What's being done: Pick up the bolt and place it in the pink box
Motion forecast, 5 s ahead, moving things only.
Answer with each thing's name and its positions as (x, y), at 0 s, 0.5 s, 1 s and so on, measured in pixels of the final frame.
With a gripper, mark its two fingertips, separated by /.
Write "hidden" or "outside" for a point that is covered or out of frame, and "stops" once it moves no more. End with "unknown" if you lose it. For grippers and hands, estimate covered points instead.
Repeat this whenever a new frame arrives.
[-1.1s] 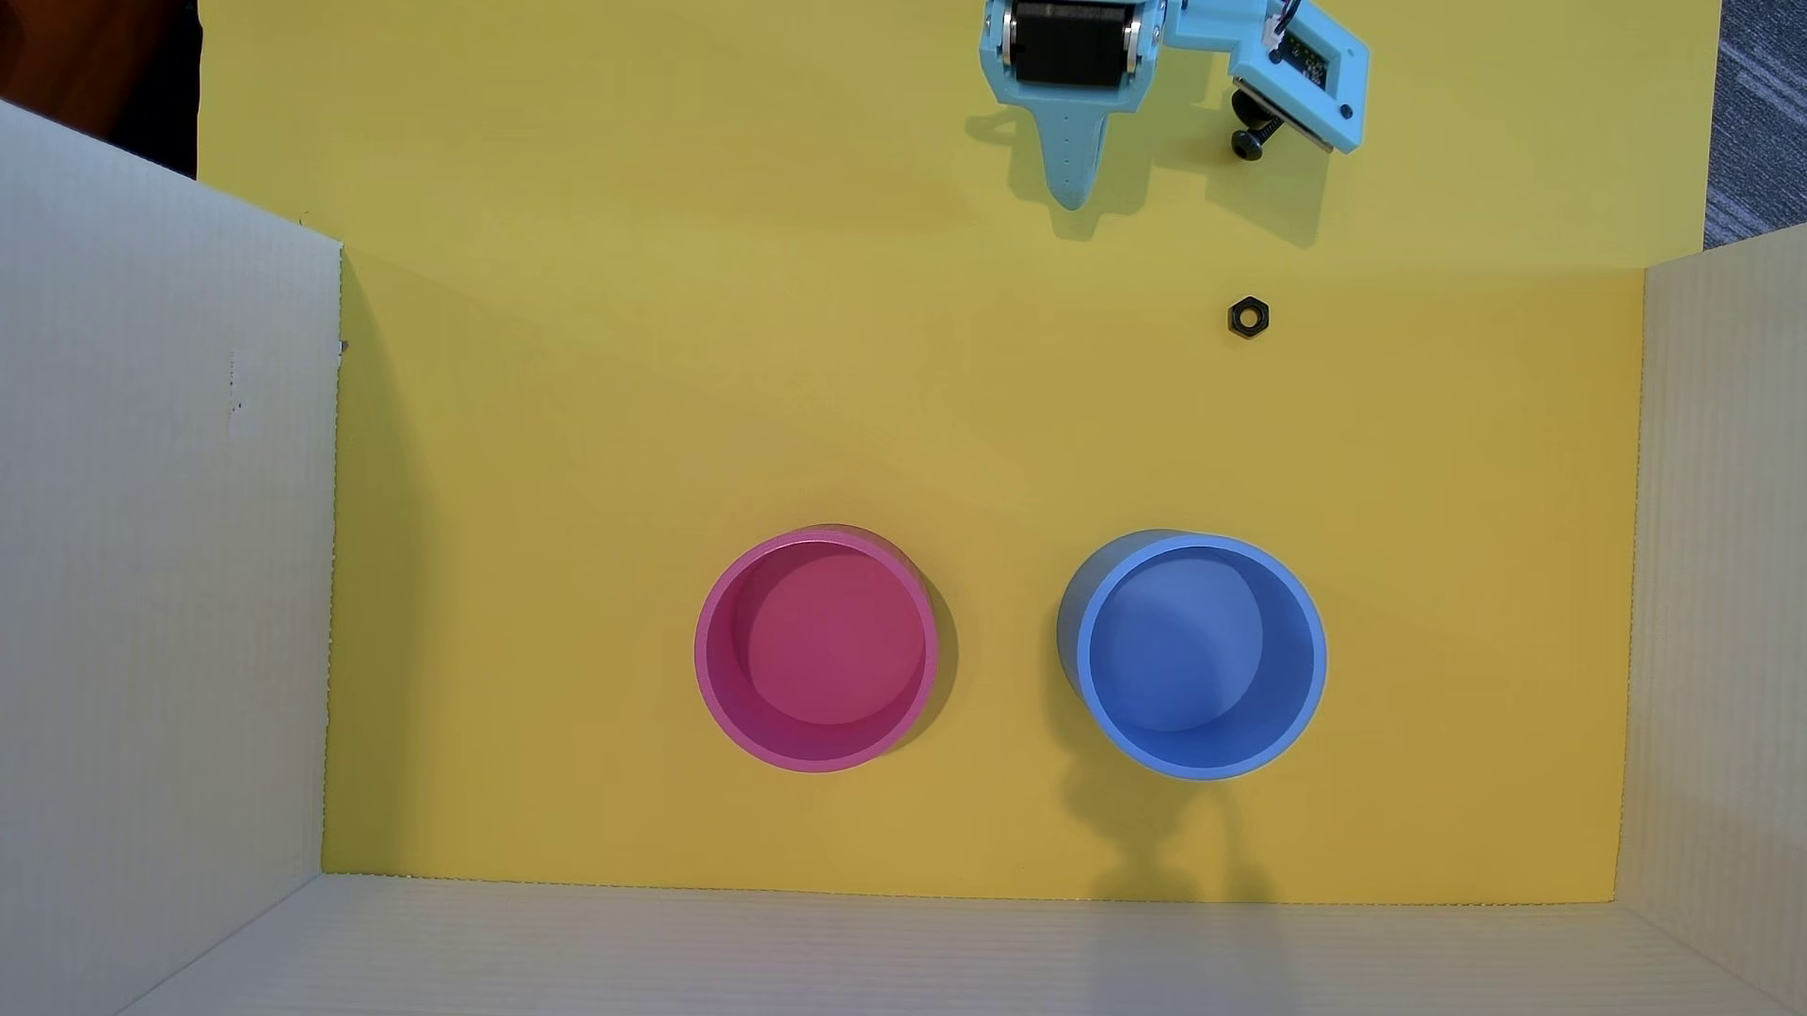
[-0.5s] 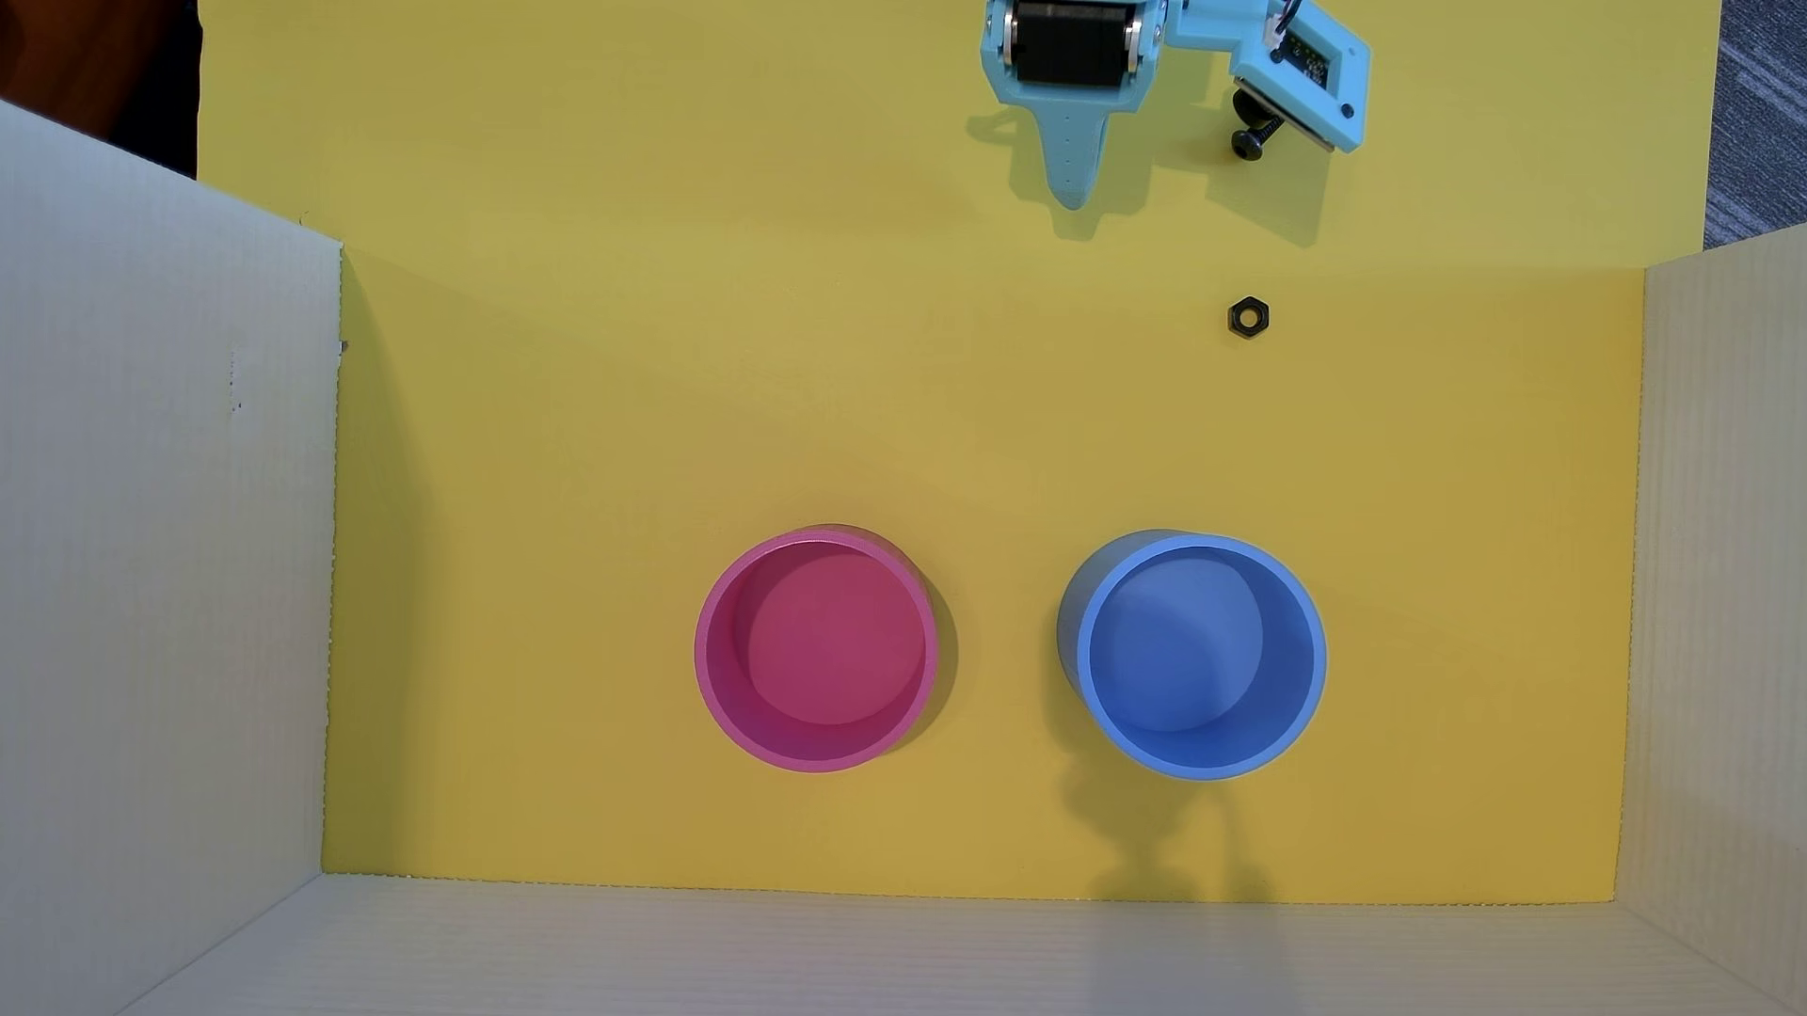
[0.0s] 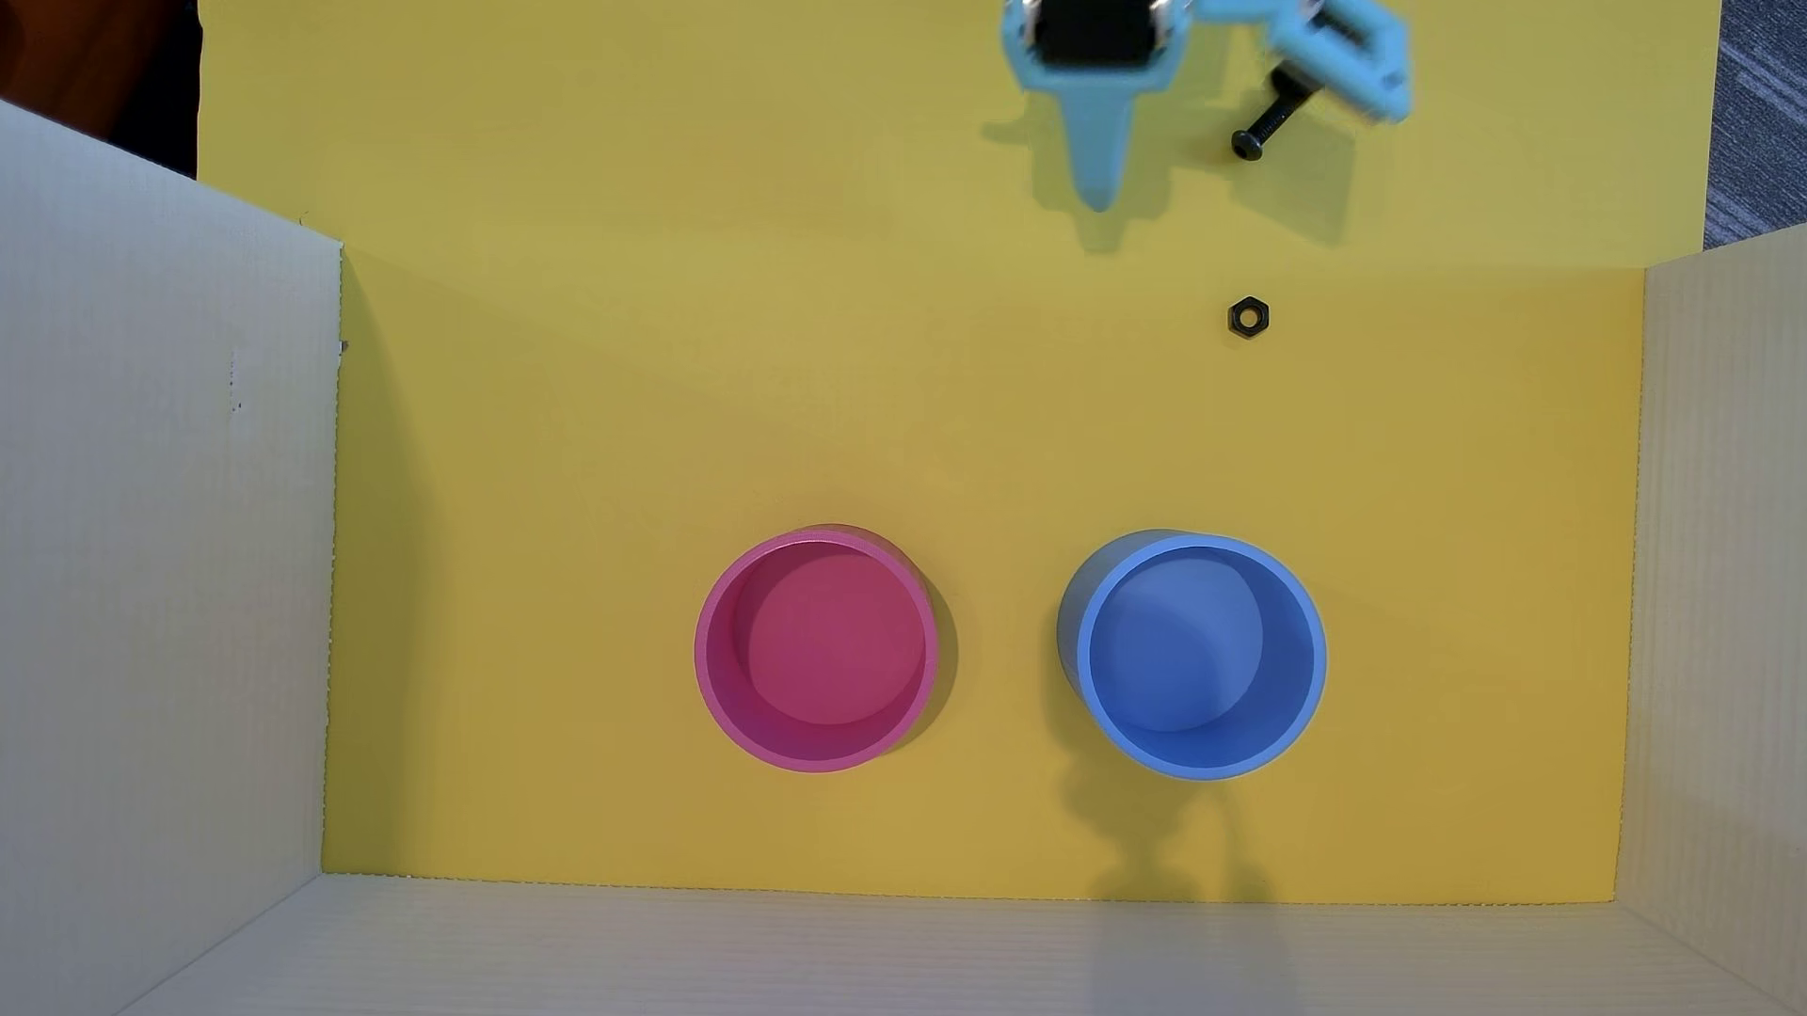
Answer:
gripper: (1099, 198)/(1099, 199) (1206, 165)/(1207, 167) (1182, 141)/(1209, 183) (1235, 53)/(1281, 89) (1256, 96)/(1300, 131) (1260, 98)/(1301, 135) (1250, 100)/(1290, 137) (1239, 97)/(1278, 133) (1227, 90)/(1232, 95) (1178, 222)/(1182, 229) (953, 350)/(953, 357)

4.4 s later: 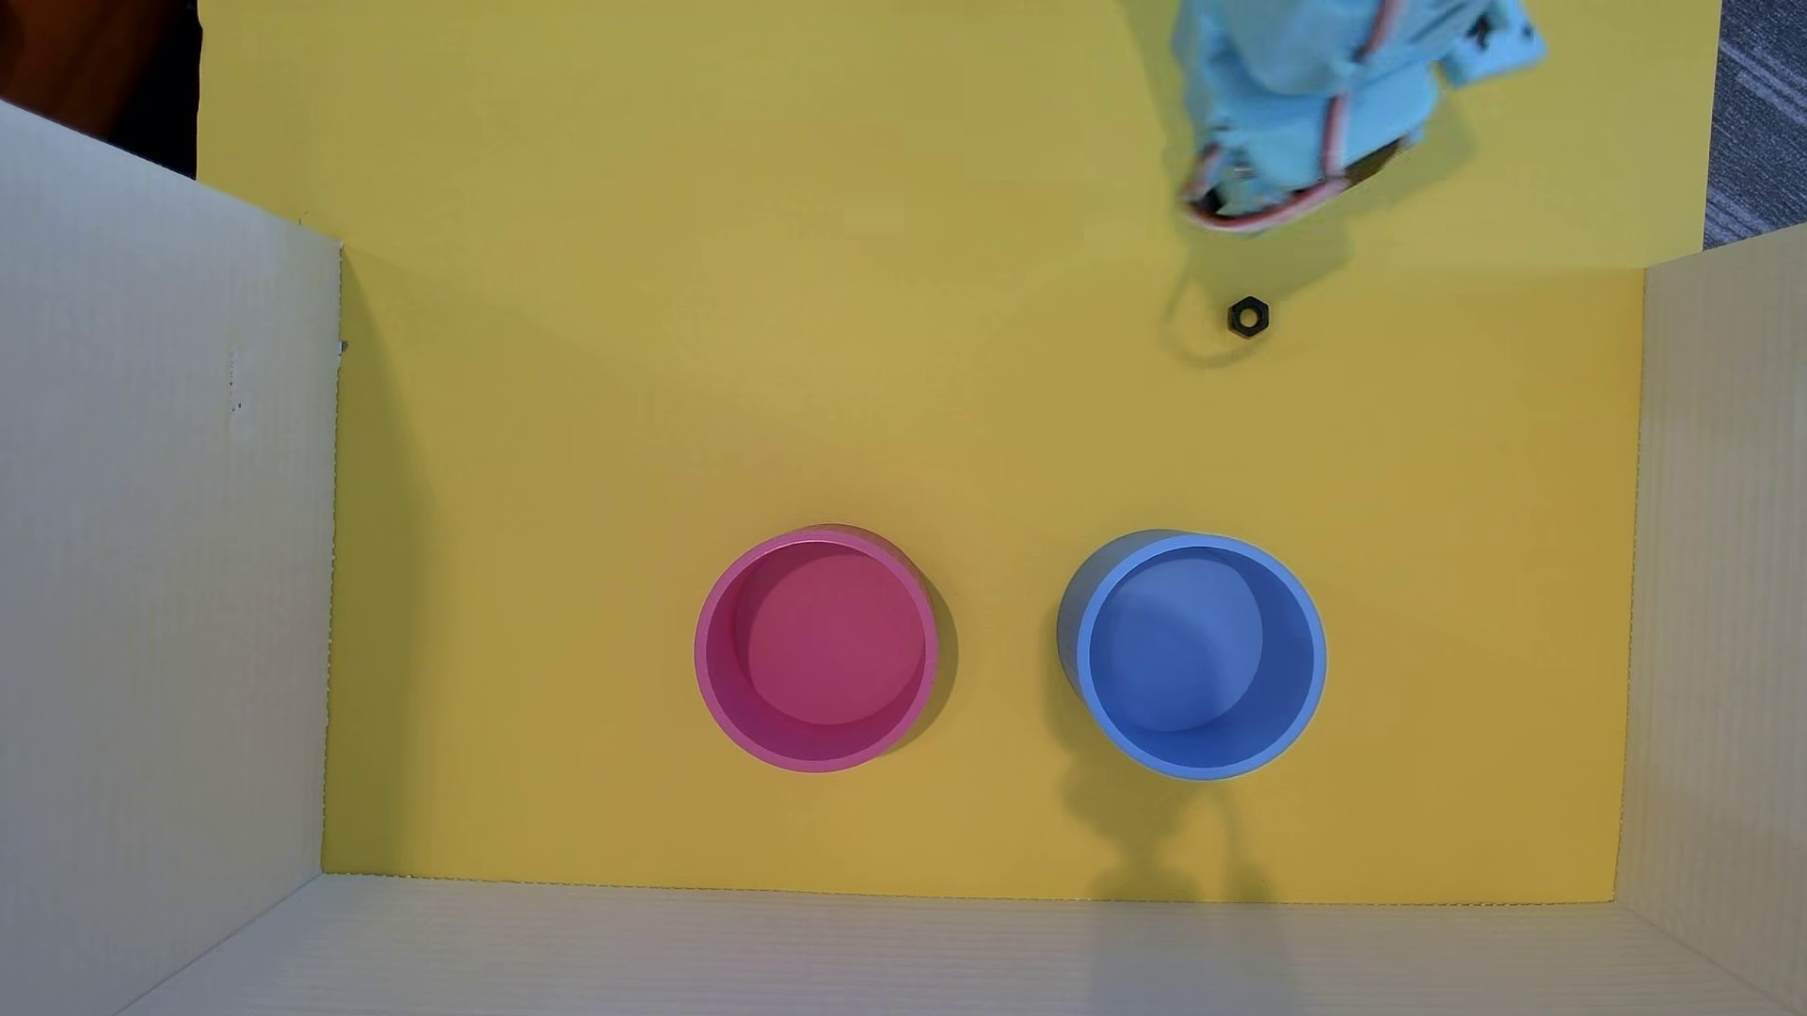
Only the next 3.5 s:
gripper: (1215, 191)/(1220, 197) (965, 324)/(965, 332) (928, 507)/(926, 515) (836, 601)/(834, 609) (838, 600)/(827, 642) (892, 434)/(891, 435) (991, 284)/(991, 284) (1039, 240)/(1039, 240)

